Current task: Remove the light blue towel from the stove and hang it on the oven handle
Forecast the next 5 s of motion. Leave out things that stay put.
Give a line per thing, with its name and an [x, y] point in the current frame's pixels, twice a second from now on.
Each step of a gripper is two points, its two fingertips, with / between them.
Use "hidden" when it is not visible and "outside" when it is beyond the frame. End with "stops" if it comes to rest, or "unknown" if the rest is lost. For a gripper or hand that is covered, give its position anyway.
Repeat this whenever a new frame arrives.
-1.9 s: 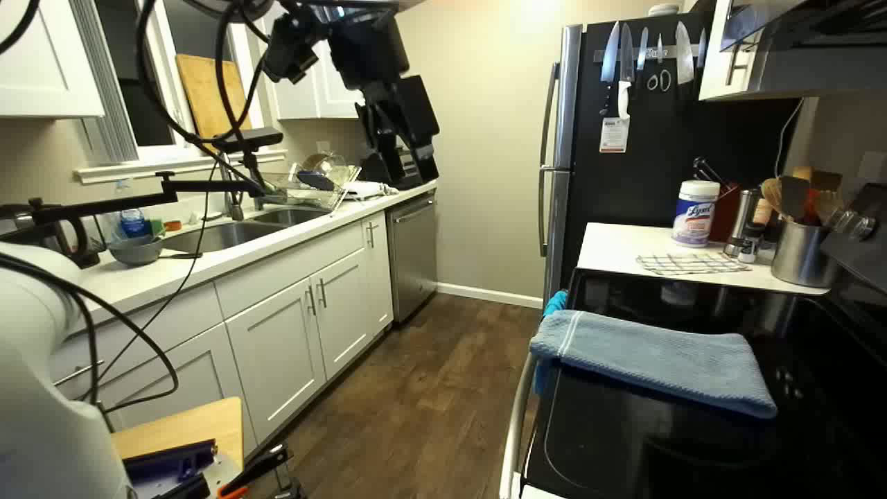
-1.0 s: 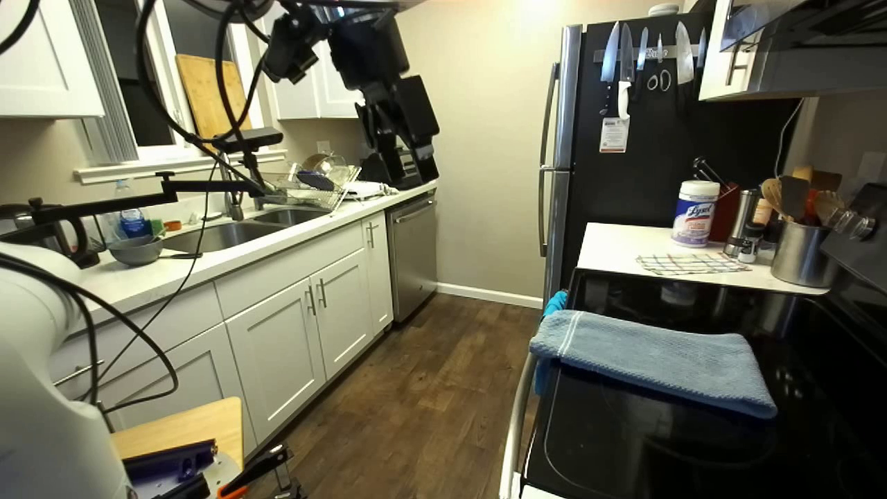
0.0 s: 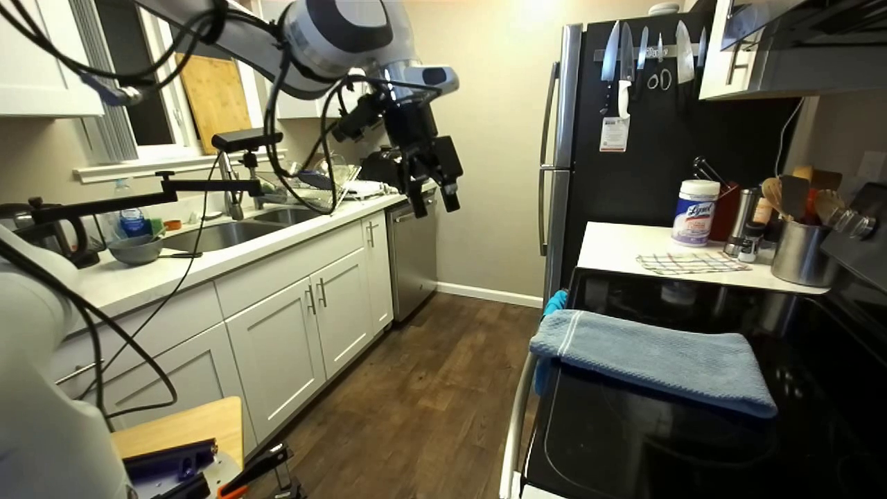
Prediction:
gripper: [453, 211]/[424, 218] [491, 241]/[463, 250] [506, 277]/[478, 290] [518, 288]/[489, 307] [530, 290]/[502, 311] [537, 295]/[510, 314] [553, 298]/[527, 317] [559, 299]/[533, 318] [558, 301]/[532, 320] [553, 319]/[528, 338] [553, 310]/[532, 332]

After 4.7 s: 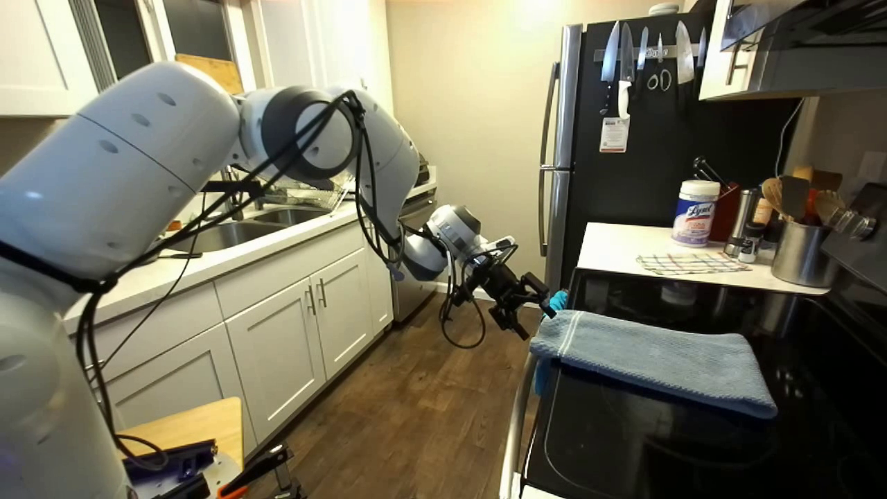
light blue towel: [654, 359] [654, 359] [654, 359] [654, 359] [654, 359] [654, 359] [654, 358] [653, 357] [652, 355] [648, 349] [638, 338]
gripper: [553, 316]/[529, 337] [554, 310]/[533, 333] [566, 312]/[546, 335] [573, 308]/[554, 332] [572, 306]/[554, 331] [568, 318]/[556, 334] [559, 330]/[556, 334] [559, 329]/[558, 331] [571, 302]/[569, 304] [571, 281]/[570, 283] [570, 247]/[568, 250]

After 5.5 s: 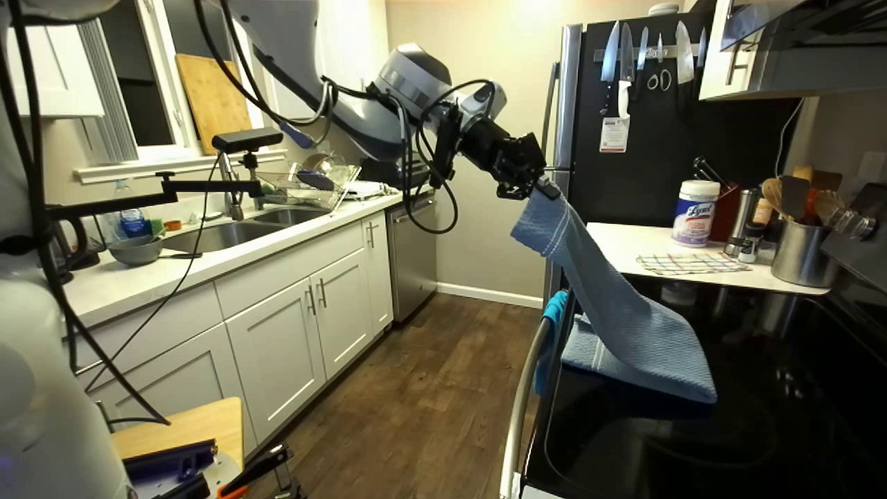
light blue towel: [625, 323] [594, 297] [568, 268] [543, 246] [494, 222] [453, 196] [467, 204] [480, 211] [503, 222] [529, 214] [538, 194]
gripper: [557, 197]/[555, 200] [531, 142]/[530, 146] [516, 90]/[514, 94] [502, 51]/[501, 55] [473, 15]/[472, 19] [466, 12]/[465, 16] [478, 16]/[477, 21] [486, 11]/[485, 16] [507, 19]/[505, 23] [536, 19]/[534, 23] outside

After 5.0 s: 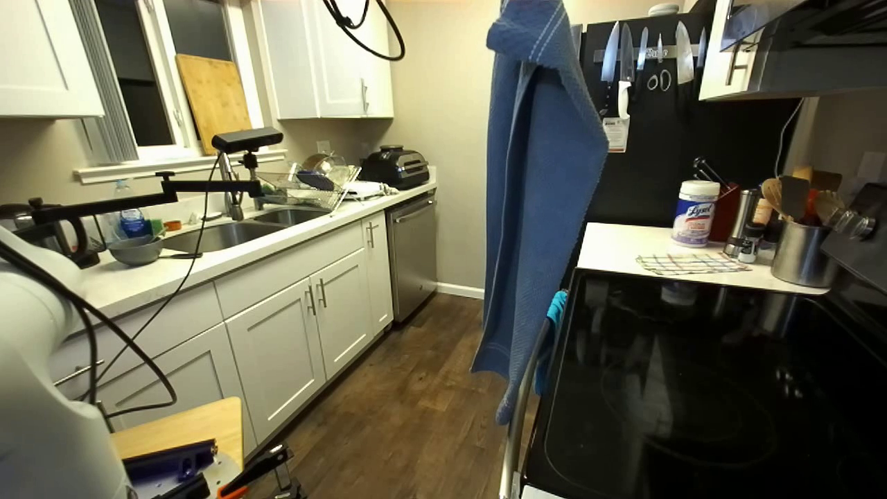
light blue towel: [538, 194] [558, 194] [579, 207] [582, 233] [574, 264] [566, 294] [557, 321] [548, 337] [537, 357] [527, 371] [515, 374]
gripper: outside outside [605, 16]/[603, 19] [600, 50]/[598, 51] [597, 101]/[594, 102] [585, 150]/[582, 151] [573, 179]/[570, 180] [558, 207]/[555, 208] [534, 243]/[531, 244] [502, 274]/[498, 275] [454, 290]/[452, 291]

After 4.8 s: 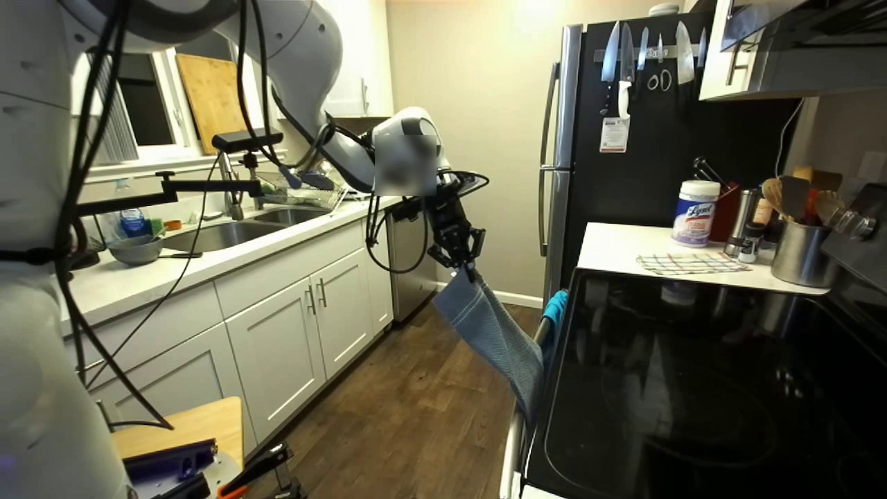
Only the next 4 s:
light blue towel: [520, 374] [507, 374] [506, 375] [505, 379] [504, 382] [514, 387] [526, 394] stops
gripper: [473, 282]/[470, 283] [437, 302]/[434, 303] [438, 306]/[436, 307] [431, 311]/[429, 312] [425, 321]/[423, 322] [419, 327]/[416, 328] [421, 327]/[407, 331] [428, 321]/[400, 330] [441, 316]/[411, 326]

